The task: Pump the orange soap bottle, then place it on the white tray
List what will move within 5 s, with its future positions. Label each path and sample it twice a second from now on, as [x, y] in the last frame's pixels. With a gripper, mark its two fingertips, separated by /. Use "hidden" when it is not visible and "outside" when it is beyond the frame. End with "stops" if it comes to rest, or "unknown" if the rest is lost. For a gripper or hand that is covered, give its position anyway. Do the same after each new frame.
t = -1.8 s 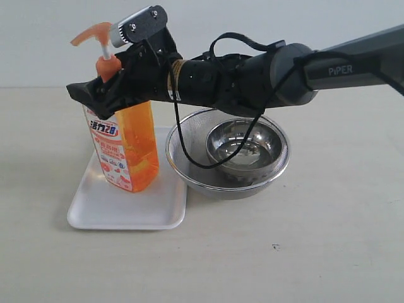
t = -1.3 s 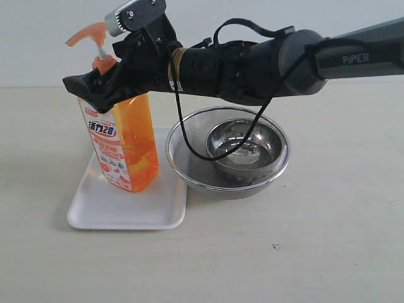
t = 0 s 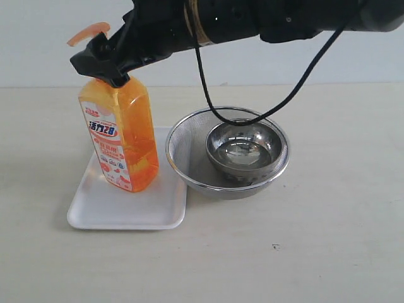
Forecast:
right gripper: [77, 71]/[71, 60] [148, 52]/[143, 37] [165, 43]/[161, 29] [181, 35]/[178, 21] [190, 31]/[187, 17] [192, 29]/[189, 16] [176, 37]/[172, 25] [172, 76]/[169, 66] [168, 75]/[164, 65] [163, 74]/[159, 64] [159, 74]/[156, 64]

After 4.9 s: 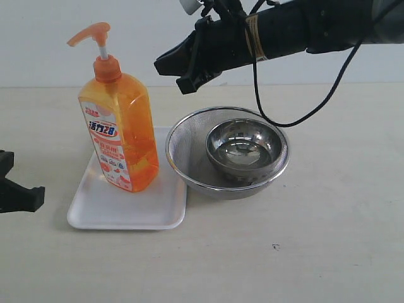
left gripper: [12, 164]/[13, 154] [27, 157]/[29, 147] [42, 149]/[45, 140] [56, 138]/[57, 129] [74, 136]/[73, 127] [81, 137]/[81, 128] [82, 130]/[81, 121] [85, 124]/[84, 115] [88, 123]/[87, 114] [88, 123]/[87, 114] [88, 112]/[85, 103]
right gripper: [159, 73]/[155, 63] [161, 77]/[157, 67] [163, 81]/[159, 71] [166, 89]/[162, 80] [168, 101]/[163, 92] [159, 106]/[155, 98] [154, 105]/[149, 97] [153, 104]/[149, 95] [151, 104]/[147, 94] [148, 105]/[144, 95] [147, 111]/[142, 102]

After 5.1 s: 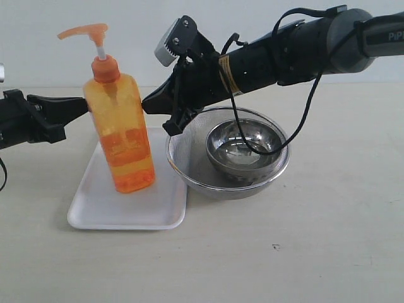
left gripper: [88, 109]/[85, 100] [86, 106]/[85, 96] [86, 101]/[85, 90] [85, 101]/[85, 89] [84, 101]/[84, 89] [83, 99]/[83, 89] [82, 97]/[81, 88] [70, 105]/[69, 95] [53, 91]/[51, 79] [44, 78]/[41, 66] [44, 77]/[40, 64]
right gripper: [146, 112]/[142, 104] [145, 116]/[140, 108] [144, 118]/[138, 109] [143, 119]/[138, 110] [145, 117]/[140, 108] [149, 114]/[144, 106] [153, 111]/[148, 104] [184, 89]/[180, 81] [197, 79]/[193, 70] stops

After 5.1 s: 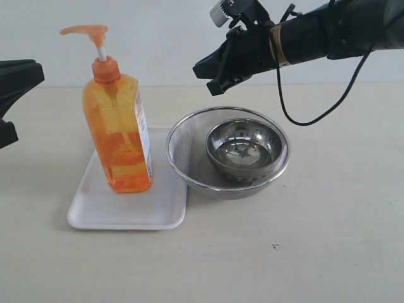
left gripper: [44, 77]/[40, 64] [30, 63]/[26, 49] [11, 42]/[4, 26] outside outside outside outside outside outside outside outside

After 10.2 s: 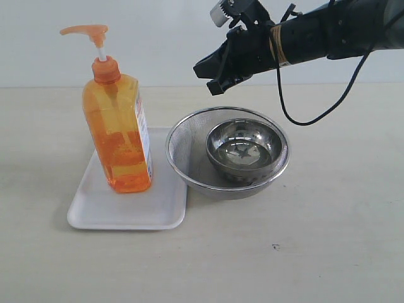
right gripper: [198, 77]/[194, 68] [201, 66]/[198, 57] [205, 55]/[202, 46] [220, 48]/[217, 39] [249, 47]/[249, 37] [303, 43]/[304, 31] [372, 37]/[376, 21] outside outside outside outside

